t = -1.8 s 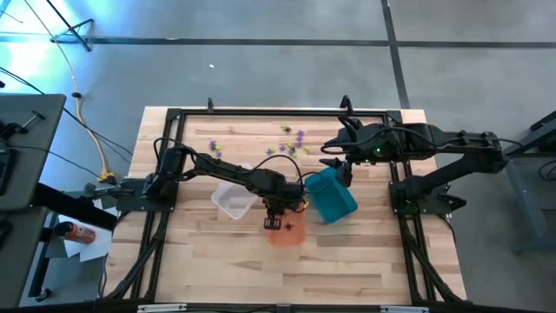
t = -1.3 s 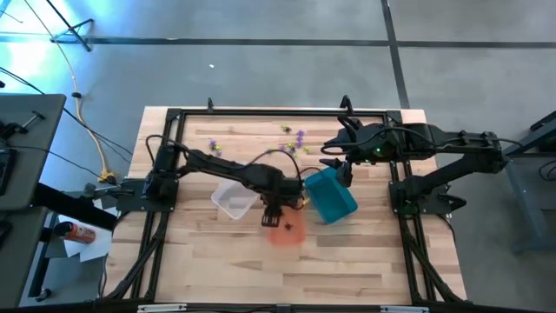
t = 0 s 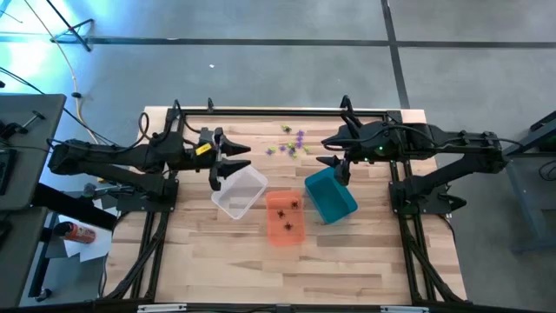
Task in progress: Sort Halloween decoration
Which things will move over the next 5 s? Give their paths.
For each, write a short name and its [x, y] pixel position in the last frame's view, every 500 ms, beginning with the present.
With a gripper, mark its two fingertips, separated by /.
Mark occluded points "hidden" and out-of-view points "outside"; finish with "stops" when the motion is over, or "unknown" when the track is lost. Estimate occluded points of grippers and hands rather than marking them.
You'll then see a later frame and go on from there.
robot's left gripper: [251, 150]/[251, 161] [251, 149]/[251, 161] [250, 143]/[251, 157] [246, 134]/[250, 146] stops
robot's right gripper: [317, 158]/[322, 143] [309, 146]/[320, 141] [338, 132]/[351, 128] [340, 141]/[352, 138] [340, 145]/[352, 144] [341, 149]/[353, 148] [344, 153]/[356, 150] [348, 153]/[351, 153] [347, 143]/[347, 143] [327, 123]/[327, 123] [334, 128]/[335, 127]

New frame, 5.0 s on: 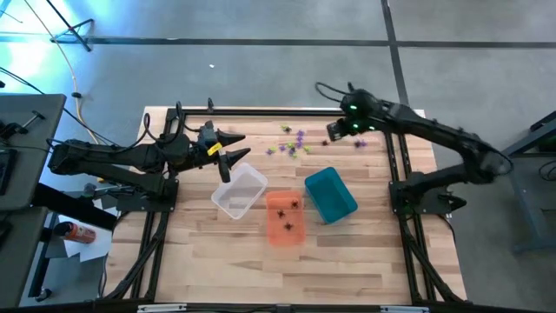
black toy spider: [325, 143] [325, 143] hidden hidden hidden [307, 149] [296, 170] hidden hidden hidden hidden
robot's right gripper: [334, 128]/[335, 127] [323, 140]/[333, 138] [322, 142]/[332, 141] [328, 142]/[329, 141] [319, 126]/[319, 126] [308, 162]/[308, 162] [297, 170]/[297, 170] [283, 180]/[283, 180] [284, 205]/[284, 205] [287, 209]/[287, 209] [287, 211]/[286, 202]

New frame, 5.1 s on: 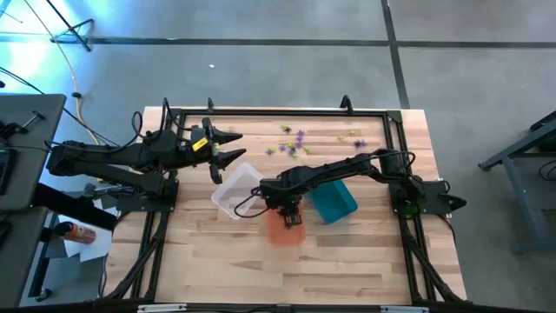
robot's left gripper: [243, 136]/[246, 149] [243, 137]/[246, 149] [243, 139]/[246, 151] [243, 136]/[246, 148] [210, 133]/[219, 136] [206, 145]/[214, 144] [207, 146]/[215, 145] [209, 148]/[216, 147] [206, 148]/[214, 147] [209, 149]/[217, 148] [211, 149]/[212, 149]
robot's right gripper: [286, 211]/[284, 201] [292, 204]/[288, 191] [303, 179]/[306, 166] [289, 163]/[292, 148] [292, 158]/[295, 144] [292, 158]/[296, 145] [290, 162]/[294, 149] stops

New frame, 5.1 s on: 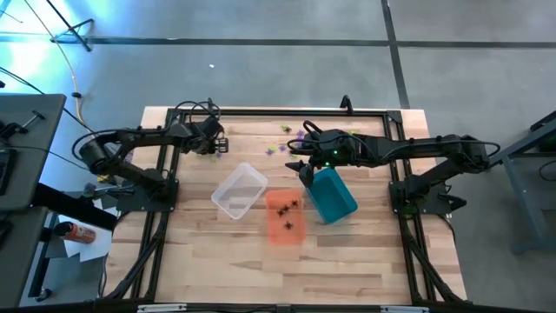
black toy spider: hidden hidden [244, 143] [263, 161] [275, 169] hidden hidden hidden hidden [286, 217] [286, 217]
robot's left gripper: [210, 149]/[211, 149] [218, 141]/[218, 141] [243, 142]/[243, 142] [260, 156]/[260, 156] [270, 165]/[270, 165] [297, 199]/[297, 199] [291, 218]/[291, 218] [289, 214]/[289, 216] [287, 199]/[287, 209] [281, 146]/[282, 156] [268, 141]/[268, 149]
robot's right gripper: [286, 164]/[291, 152] [286, 164]/[291, 152] [277, 155]/[281, 142] [277, 167]/[277, 152] [289, 152]/[291, 137] [321, 133]/[326, 118] [324, 138]/[329, 124] [324, 139]/[329, 124] [325, 140]/[330, 126] [325, 142]/[329, 128] [307, 148]/[311, 134]

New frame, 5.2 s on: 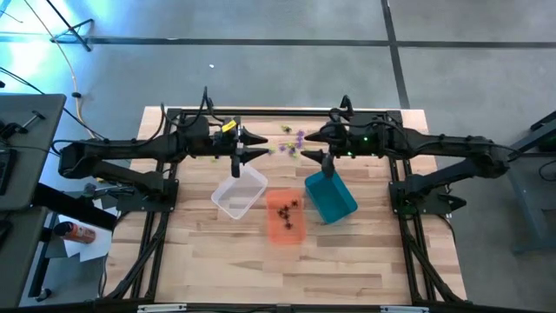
black toy spider: [291, 146] hidden hidden hidden hidden [301, 168] hidden hidden hidden hidden hidden
robot's left gripper: [268, 141]/[268, 150] [255, 132]/[256, 141] [248, 135]/[249, 143] [247, 138]/[248, 146] stops
robot's right gripper: [302, 152]/[305, 138] [292, 154]/[299, 146] [290, 146]/[297, 144] [294, 146]/[294, 146] [297, 154]/[297, 154] [303, 152]/[303, 152] [299, 162]/[300, 161] [297, 168]/[305, 161] [297, 170]/[304, 163] [303, 169]/[306, 165] [302, 159]/[302, 159]

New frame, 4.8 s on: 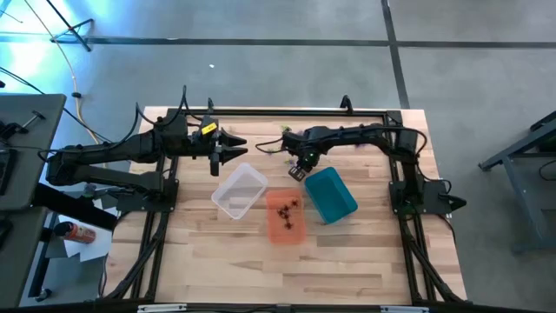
black toy spider: hidden hidden [311, 157] [310, 159] [303, 160] [286, 180] hidden hidden hidden hidden [292, 217]
robot's right gripper: [306, 166]/[306, 166] [293, 152]/[293, 152] [311, 156]/[311, 156] [313, 159]/[313, 159] [313, 155]/[313, 155] [277, 179]/[277, 179] [273, 220]/[273, 220] [289, 220]/[289, 220] [288, 215]/[288, 215] [283, 219]/[283, 210] [313, 173]/[317, 164]

